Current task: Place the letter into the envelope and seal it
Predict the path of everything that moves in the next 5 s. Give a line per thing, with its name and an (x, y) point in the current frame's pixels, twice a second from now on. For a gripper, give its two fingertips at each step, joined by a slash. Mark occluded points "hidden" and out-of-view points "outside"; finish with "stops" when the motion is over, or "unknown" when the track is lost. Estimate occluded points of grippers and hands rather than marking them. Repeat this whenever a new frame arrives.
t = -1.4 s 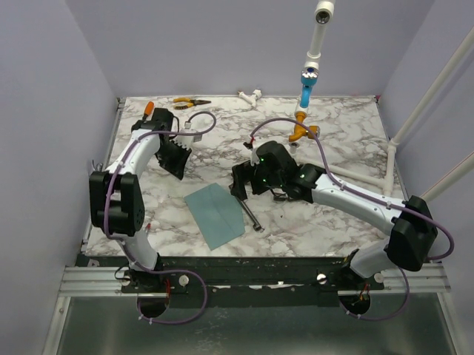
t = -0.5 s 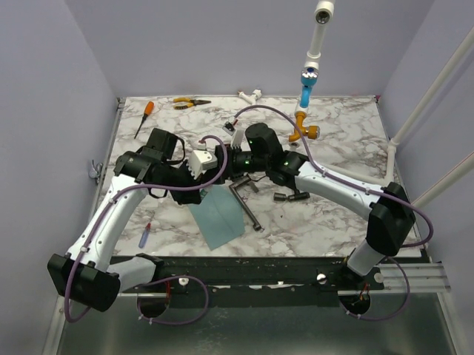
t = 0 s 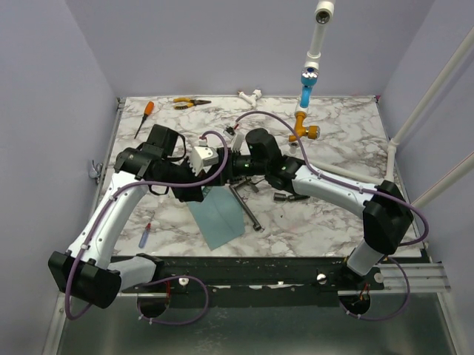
green and white glue stick: (207, 190) hidden hidden hidden (203, 183) (194, 188) (196, 188) (196, 187) (196, 187) (197, 193) (199, 203)
robot's left gripper: (202, 196)/(203, 198) (201, 193)/(202, 195) (198, 189)/(203, 197) (200, 186)/(205, 194) (199, 194)/(201, 197) (190, 198)/(192, 201) (191, 199)/(193, 202) (191, 198)/(193, 201) (191, 198)/(193, 201) (194, 201)/(195, 204) (197, 215)/(198, 219)
robot's right gripper: (199, 184)/(208, 183) (199, 183)/(206, 183) (201, 184)/(204, 184) (201, 179)/(203, 179) (207, 176)/(209, 176) (228, 176)/(231, 175) (264, 210)/(268, 208) (263, 210)/(267, 208) (259, 210)/(269, 206) (239, 200)/(259, 188) (213, 201)/(220, 183)

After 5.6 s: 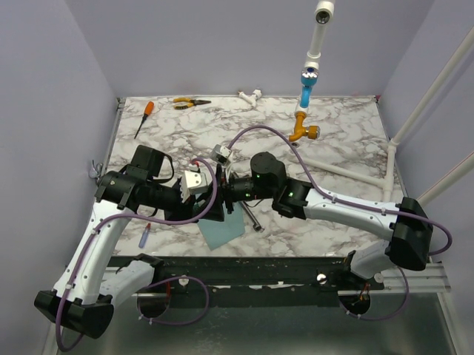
green and white glue stick: (201, 202) (201, 201) (201, 204) (200, 203) (198, 199) hidden hidden hidden (204, 195) (203, 195) (182, 170)
robot's left gripper: (198, 216)/(199, 220) (198, 217)/(199, 221) (192, 203)/(196, 222) (193, 203)/(196, 220) (196, 211)/(196, 213) (174, 184)/(175, 187) (159, 167)/(162, 173) (167, 176)/(180, 207) (194, 199)/(198, 215) (195, 203)/(197, 208) (173, 168)/(175, 173)
robot's right gripper: (193, 215)/(196, 202) (196, 209)/(197, 207) (203, 203)/(203, 201) (204, 203)/(204, 200) (203, 201)/(204, 198) (182, 176)/(183, 175) (172, 169)/(174, 169) (195, 187)/(196, 184) (203, 195)/(203, 191) (204, 198)/(204, 194) (183, 169)/(185, 167)

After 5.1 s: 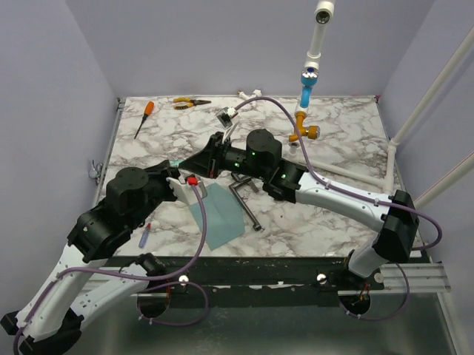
green and white glue stick: (176, 163) (181, 163) (187, 166) (187, 173) (187, 175) (190, 175) (193, 180) (203, 195) (210, 203) stops
robot's left gripper: (170, 162)/(172, 167) (168, 162)/(171, 167) (149, 156)/(175, 187) (174, 170)/(184, 190) (182, 174)/(186, 185) (184, 178)/(185, 180) (186, 188)/(187, 191) (197, 194)/(198, 196) (208, 205)/(210, 206) stops
robot's right gripper: (180, 165)/(182, 164) (181, 165)/(182, 164) (195, 164)/(195, 163) (195, 172)/(194, 170) (193, 175)/(191, 173) (192, 177)/(189, 172) (209, 177)/(214, 154) (215, 182)/(226, 165) (228, 210)/(234, 207) (227, 229)/(227, 229) (226, 228)/(226, 228)

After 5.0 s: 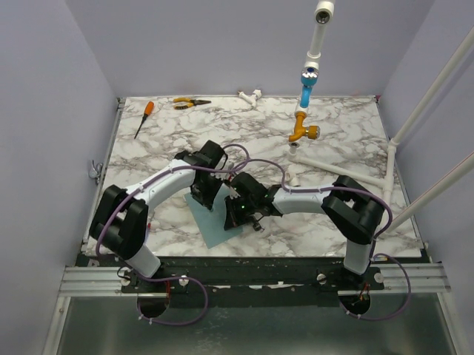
green and white glue stick: (210, 206) (209, 207) (210, 207) (209, 206) (206, 201) (207, 200) (208, 200) (207, 206) (211, 209) (219, 209) (223, 209)
robot's left gripper: (209, 207)/(210, 208) (209, 207)/(211, 209) (211, 208)/(213, 209) (208, 206)/(210, 207) (206, 201)/(208, 202) (208, 203)/(210, 204) (209, 205)/(211, 206) (207, 209)/(209, 210) (210, 210)/(212, 211) (219, 209)/(221, 210) (222, 208)/(223, 210)
robot's right gripper: (226, 228)/(226, 228) (226, 228)/(226, 227) (226, 228)/(226, 228) (226, 228)/(226, 228) (226, 228)/(226, 228) (226, 228)/(226, 228) (226, 228)/(226, 228) (228, 232)/(228, 232) (235, 228)/(235, 228) (241, 226)/(241, 226) (252, 232)/(253, 232)

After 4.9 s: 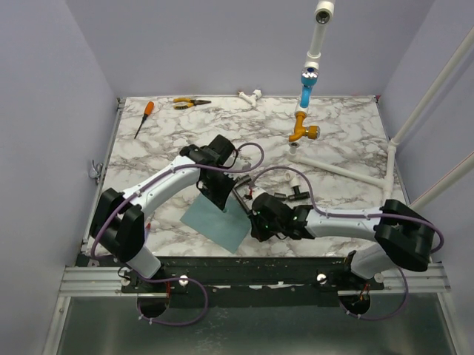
green and white glue stick: (223, 207) (220, 220) (221, 217) (217, 215) (214, 211) (219, 219) (215, 215) (217, 218) (219, 221) (211, 213) (202, 201)
robot's left gripper: (221, 207)/(223, 208) (219, 218)/(220, 220) (219, 217)/(221, 219) (215, 214)/(216, 216) (211, 210)/(212, 212) (219, 220)/(220, 222) (209, 212)/(210, 214) (211, 213)/(212, 215) (217, 220)/(218, 222) (206, 211)/(206, 213) (203, 195)/(204, 197)
robot's right gripper: (252, 233)/(252, 233) (248, 230)/(248, 230) (236, 239)/(236, 239) stops

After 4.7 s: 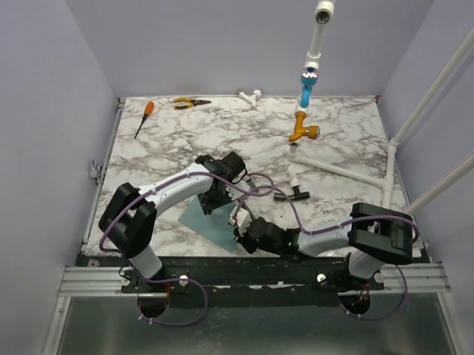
teal envelope: (215, 221) (215, 221) (217, 222) (216, 227) (213, 233) (211, 235) (210, 236) (208, 235) (207, 229) (209, 223) (201, 228)
green and white glue stick: (207, 210) (196, 200) (189, 216) (189, 220) (190, 223) (189, 225) (187, 227) (185, 228) (183, 227) (185, 224) (190, 202)
robot's left gripper: (205, 210)/(206, 212) (190, 201)/(192, 203) (185, 217)/(186, 219) (185, 223)/(186, 224) (185, 224)/(186, 226) (182, 227)/(184, 229) (180, 229)/(182, 231) (178, 230)/(180, 231) (177, 229)/(179, 230) (180, 227)/(181, 228) (188, 203)/(189, 204)
robot's right gripper: (235, 237)/(235, 237) (232, 221)/(232, 221) (225, 186)/(225, 186) (227, 198)/(227, 198) (221, 206)/(221, 206) (214, 217)/(214, 217) (210, 228)/(210, 228) (205, 228)/(205, 228) (203, 222)/(203, 222) (204, 210)/(204, 210) (206, 217)/(206, 216)

